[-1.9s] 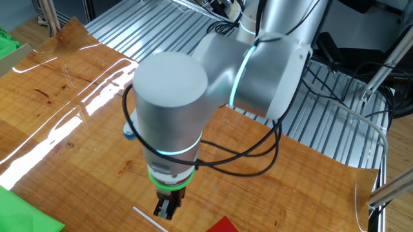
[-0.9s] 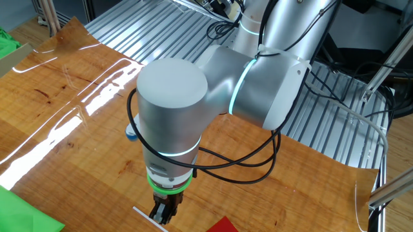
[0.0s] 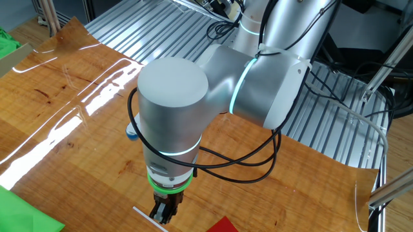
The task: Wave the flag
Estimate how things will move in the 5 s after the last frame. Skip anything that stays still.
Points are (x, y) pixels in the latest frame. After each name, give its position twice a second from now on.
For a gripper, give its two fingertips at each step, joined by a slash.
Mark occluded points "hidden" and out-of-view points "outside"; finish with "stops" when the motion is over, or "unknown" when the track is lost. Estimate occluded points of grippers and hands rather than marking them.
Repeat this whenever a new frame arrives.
red flag on white stick: (210, 229) (210, 229) (210, 229) (210, 229) (210, 229) (210, 229) (210, 230) (212, 230) (220, 228) (224, 223) (219, 203)
gripper: (167, 219)/(171, 213) (167, 219)/(171, 212) (168, 219)/(170, 212) outside/(166, 225) outside/(167, 222) outside/(165, 223) outside/(165, 223) (163, 227)/(163, 226) (164, 226)/(164, 224) (164, 219)/(164, 218) (163, 207)/(163, 206)

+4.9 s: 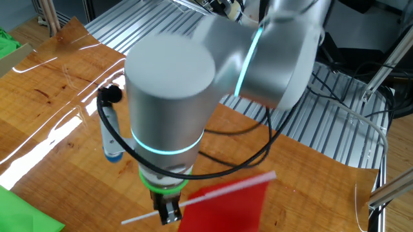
red flag on white stick: (219, 208) (217, 187) (210, 162) (189, 144) (173, 132) (164, 128) (169, 129) (175, 137) (181, 141) (186, 129) (190, 120)
gripper: (164, 210)/(163, 209) (166, 195)/(165, 194) (159, 187)/(157, 186) (135, 183)/(134, 182) (136, 178)/(134, 178) (134, 181)/(132, 180) (139, 177)/(138, 176) (137, 178)/(136, 177) (137, 179)/(136, 178) (136, 178)/(135, 177) (143, 157)/(142, 156)

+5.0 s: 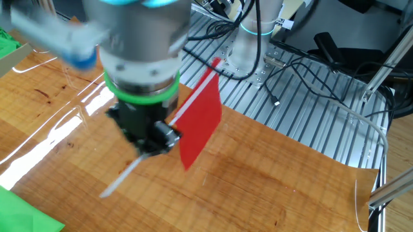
red flag on white stick: (190, 120) (189, 121) (189, 121) (194, 122) (198, 123) (215, 127) (221, 133) (215, 134) (195, 119) (184, 110) (184, 108)
gripper: (143, 157)/(142, 156) (141, 155)/(140, 154) (143, 152)/(142, 151) (142, 155)/(141, 154) (155, 151)/(154, 150) (161, 153)/(160, 152) stops

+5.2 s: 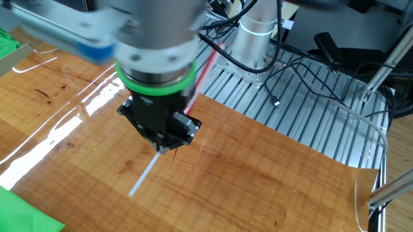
red flag on white stick: (185, 108) (199, 121) (213, 133) (227, 145) (208, 132) (193, 122) (182, 113) (179, 115) (187, 128) (194, 139) (192, 142)
gripper: (161, 151)/(160, 150) (163, 151)/(162, 150) (162, 153)/(161, 152) (158, 153)/(157, 152) (155, 153)/(153, 151) (152, 152)/(151, 151) (152, 150)/(150, 149) (153, 151)/(152, 151) (156, 162)/(154, 161) (157, 171)/(156, 170) (156, 175)/(155, 174)

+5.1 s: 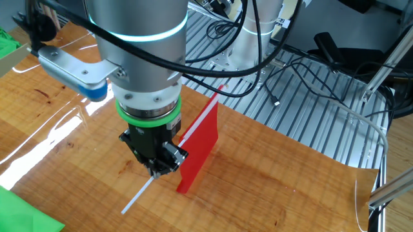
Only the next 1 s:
red flag on white stick: (192, 143) (197, 155) (203, 171)
gripper: (157, 174)/(156, 173) (157, 178)/(154, 176) (166, 180)/(149, 170)

